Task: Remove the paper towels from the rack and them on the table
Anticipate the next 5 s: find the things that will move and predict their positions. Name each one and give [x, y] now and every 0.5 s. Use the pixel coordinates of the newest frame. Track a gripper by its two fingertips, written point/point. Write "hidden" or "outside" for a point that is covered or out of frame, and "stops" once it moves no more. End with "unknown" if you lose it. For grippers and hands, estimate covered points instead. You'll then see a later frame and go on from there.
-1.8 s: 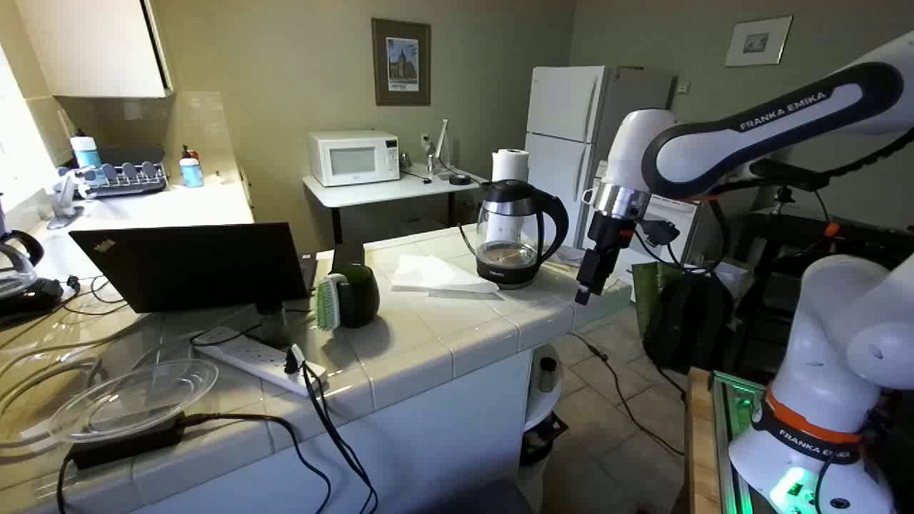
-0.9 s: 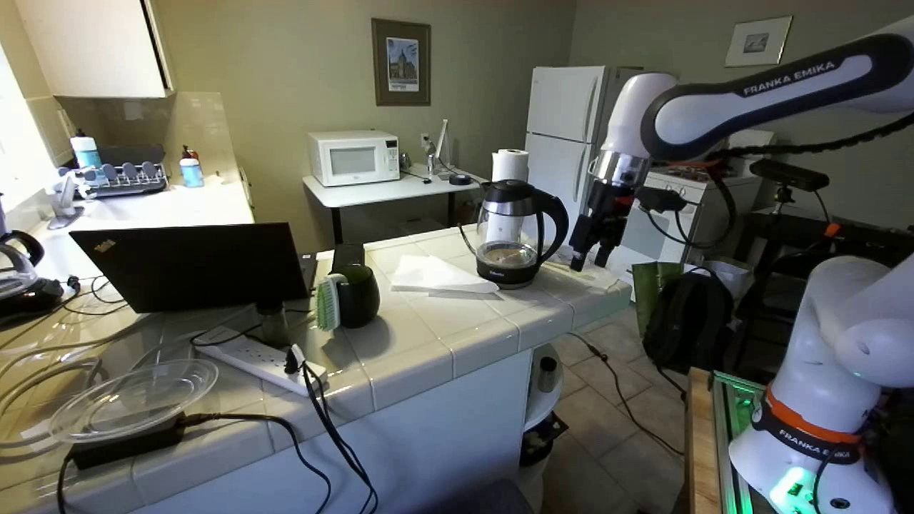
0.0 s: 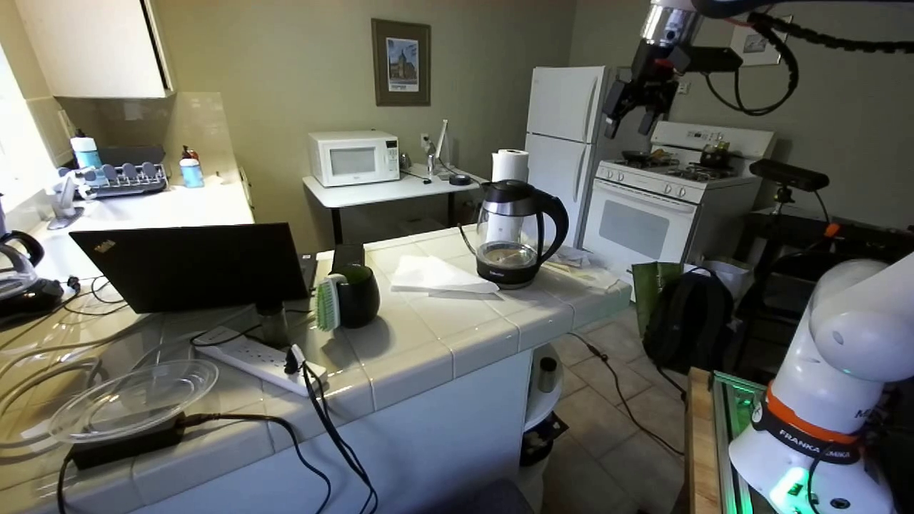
gripper: [641, 132]/[610, 136] [639, 121]/[608, 124] [629, 115]/[599, 115] [591, 104]/[560, 101] [547, 110]/[532, 107] [516, 127]/[516, 127] [512, 141]/[512, 141] [511, 147]/[506, 147] [511, 148]/[508, 148] stops

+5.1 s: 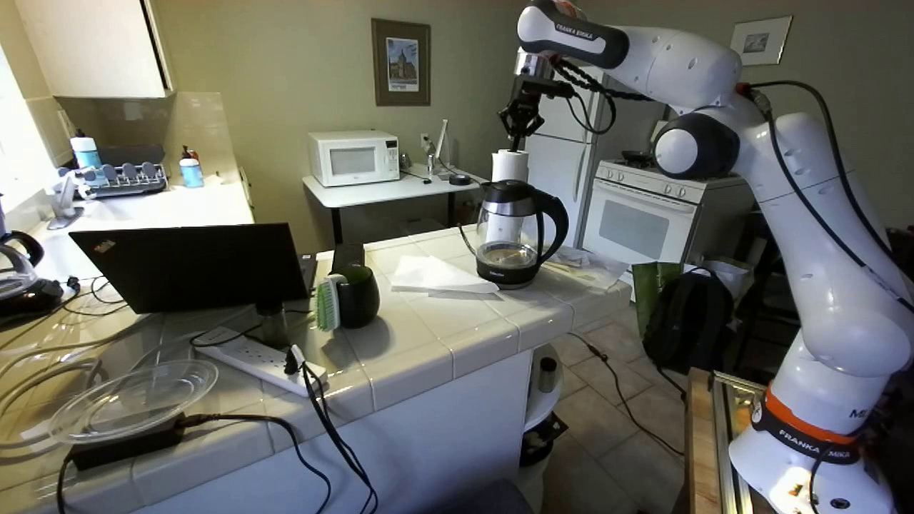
white paper towel roll: [506, 201] [506, 201] [506, 201] [506, 201] [506, 201] [509, 195] [512, 190] [516, 183] [525, 167] [531, 155] [536, 144]
gripper: [515, 150]/[513, 150] [516, 153]/[510, 152] [514, 153]/[510, 153] [513, 156]/[509, 155] [515, 156]/[506, 155] [517, 155]/[505, 154] [521, 146]/[509, 146] [528, 134]/[516, 133] [539, 116]/[526, 115] [548, 102]/[535, 100] [553, 89]/[540, 87]

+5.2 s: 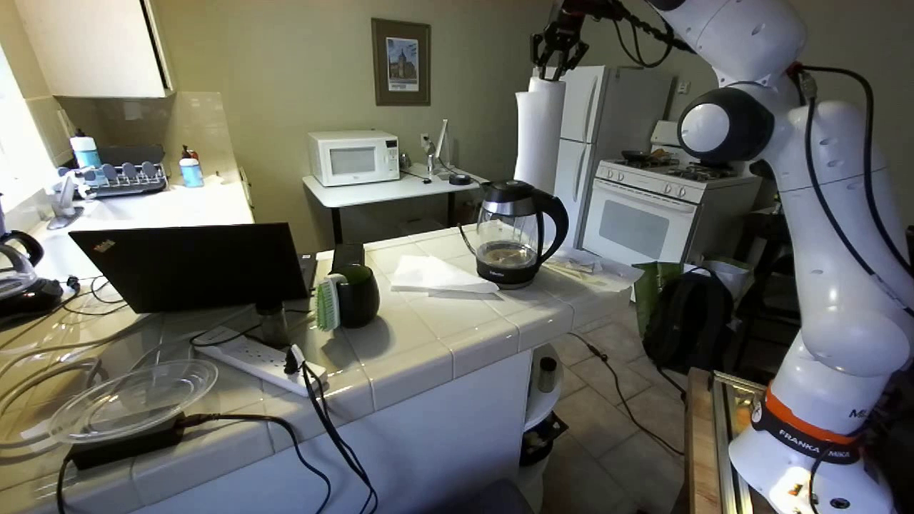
white paper towel roll: [538, 140] [545, 135] [552, 129] [556, 122] [560, 115] [564, 103] [564, 85] [531, 37] [482, 33] [439, 39] [425, 79]
gripper: [554, 86]/[541, 84] [564, 79]/[550, 76] [570, 73]/[556, 70] [577, 66]/[563, 62] [583, 57]/[569, 53] [592, 46]/[578, 40] [599, 30]/[585, 24] outside outside [448, 9]/[432, 6] [425, 60]/[410, 63]

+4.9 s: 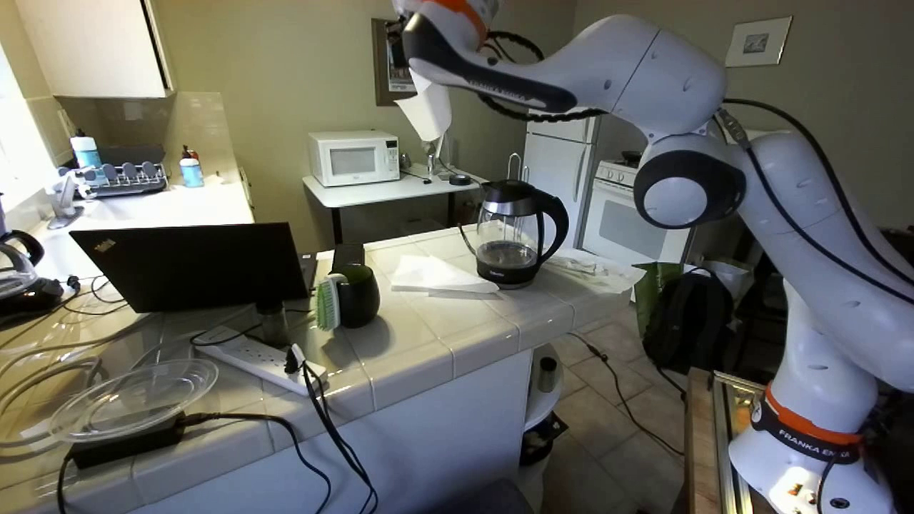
white paper towel roll: [424, 74] [425, 92] hidden hidden hidden hidden [394, 200] [405, 233] [426, 240] stops
gripper: [430, 47]/[415, 49] [427, 56]/[412, 59] [411, 72]/[397, 80] [377, 124]/[368, 136] [350, 154]/[344, 167] [353, 149]/[348, 163] [348, 162]/[345, 176] [368, 190]/[366, 205] [410, 202]/[408, 216] [419, 209]/[419, 209] [412, 221]/[412, 222]

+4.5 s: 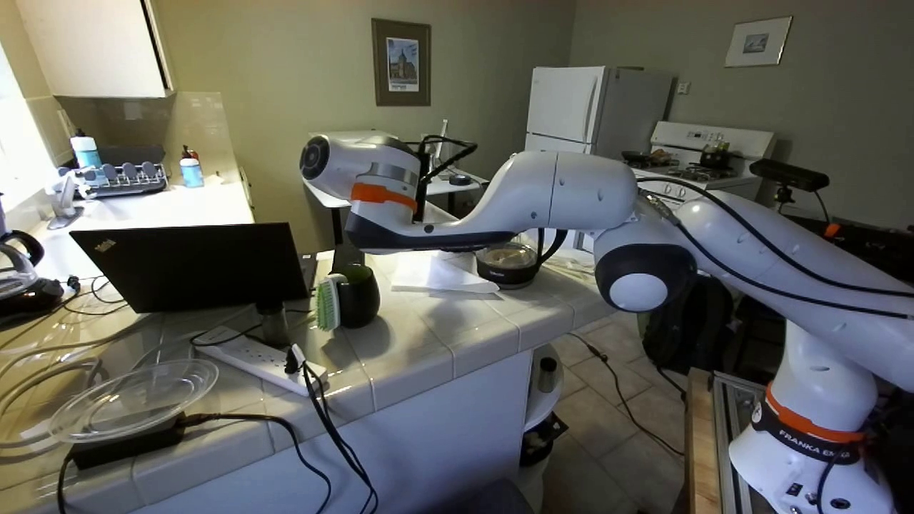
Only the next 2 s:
gripper: [419, 209]/[419, 209] [411, 222]/[411, 222] [400, 221]/[400, 222] [384, 189]/[378, 198] [379, 178]/[360, 190]

